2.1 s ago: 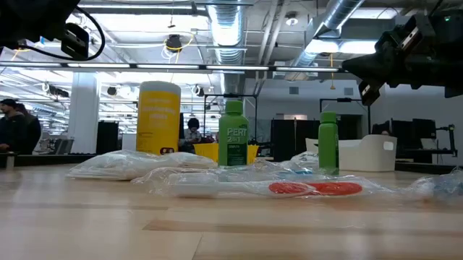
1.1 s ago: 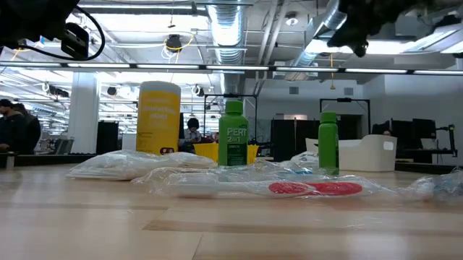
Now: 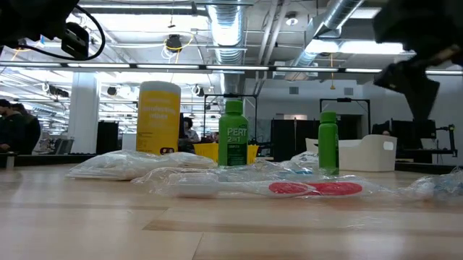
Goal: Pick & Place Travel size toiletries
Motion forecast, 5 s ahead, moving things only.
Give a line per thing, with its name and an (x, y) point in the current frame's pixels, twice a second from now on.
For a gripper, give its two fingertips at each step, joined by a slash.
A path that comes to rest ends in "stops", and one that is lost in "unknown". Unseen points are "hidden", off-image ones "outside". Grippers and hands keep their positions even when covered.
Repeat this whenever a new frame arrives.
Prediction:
wrapped teal toothbrush: (444, 186) (444, 186) (433, 146) (361, 55) (285, 6) hidden hidden hidden hidden hidden hidden
robot's right gripper: outside/(426, 126) outside/(453, 197) outside (343, 29)/(342, 29) outside outside outside outside outside outside outside

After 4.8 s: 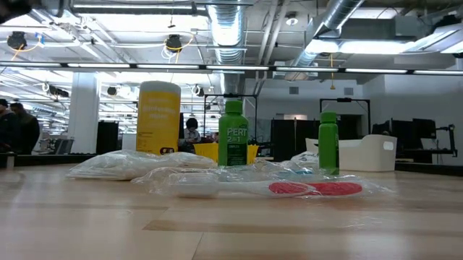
wrapped red toothbrush: (266, 187) (266, 187) (266, 187) (266, 187) (266, 187) (266, 187) (268, 186) (277, 181) (286, 181) (295, 104) hidden
robot's left gripper: outside outside outside outside (175, 34)/(161, 7) (211, 81)/(191, 61) (215, 135)/(194, 130) (222, 175)/(207, 183) (219, 177)/(215, 180) (224, 116)/(221, 114) outside

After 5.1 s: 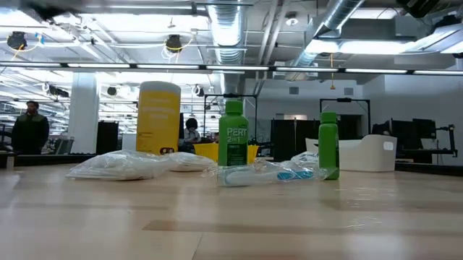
wrapped light blue toothbrush: (269, 174) (269, 174) (269, 174) (269, 174) (269, 174) (269, 174) (269, 174) (269, 174) (272, 170) (278, 158) (285, 147)
robot's left gripper: outside outside outside outside outside (169, 49)/(170, 20) (207, 117)/(218, 107) (224, 146)/(238, 142) (225, 175)/(237, 179) (226, 183)/(231, 185) (231, 160)/(235, 159)

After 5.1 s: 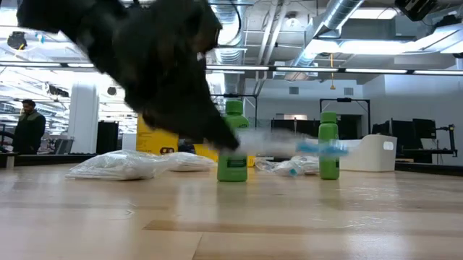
green shampoo bottle: (328, 146) (328, 146) (328, 146) (328, 146) (328, 146) (328, 146) (328, 146) (328, 146) (328, 146) (335, 150) (366, 168)
robot's left gripper: (235, 139)/(239, 136) outside outside outside outside outside (11, 23)/outside (82, 14)/outside (88, 15)/outside (91, 15)/outside (95, 16)/outside
robot's right gripper: outside outside outside outside outside outside (318, 18)/(320, 26) (258, 104)/(271, 112) (257, 159)/(269, 160) (261, 172)/(272, 172) (256, 161)/(258, 161)

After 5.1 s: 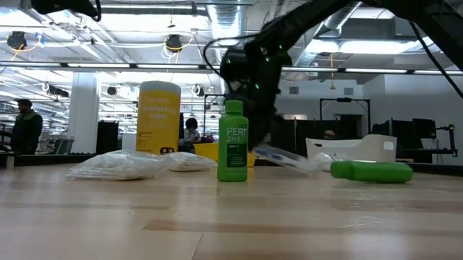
wrapped blue and white toothbrush: (284, 158) (216, 46) hidden hidden hidden hidden hidden (61, 6) hidden hidden hidden
green shampoo bottle: (373, 172) (375, 173) (381, 174) stops
robot's left gripper: (98, 16)/outside (123, 10)/outside outside outside outside outside outside outside outside (112, 11)/outside (149, 52)/(149, 52)
robot's right gripper: (247, 149)/(249, 150) (194, 20)/(194, 22) outside outside outside outside outside outside outside outside outside

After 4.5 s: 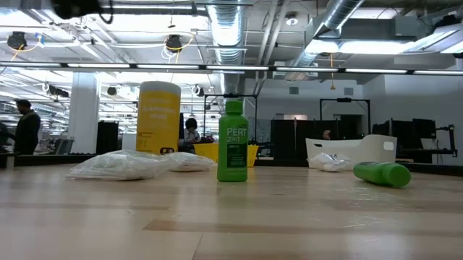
robot's left gripper: (112, 11)/outside (149, 52)/(149, 52) (128, 103)/(132, 101) (106, 126)/(126, 117) (108, 124)/(126, 115) (111, 121)/(129, 110) (112, 120)/(130, 110) (114, 120)/(131, 109) stops
robot's right gripper: outside outside outside outside (399, 94)/(378, 100) (418, 149)/(377, 151) (414, 191)/(374, 189) (392, 182)/(361, 181) (374, 138)/(338, 141) (417, 178)/(382, 180) (376, 139)/(354, 143)

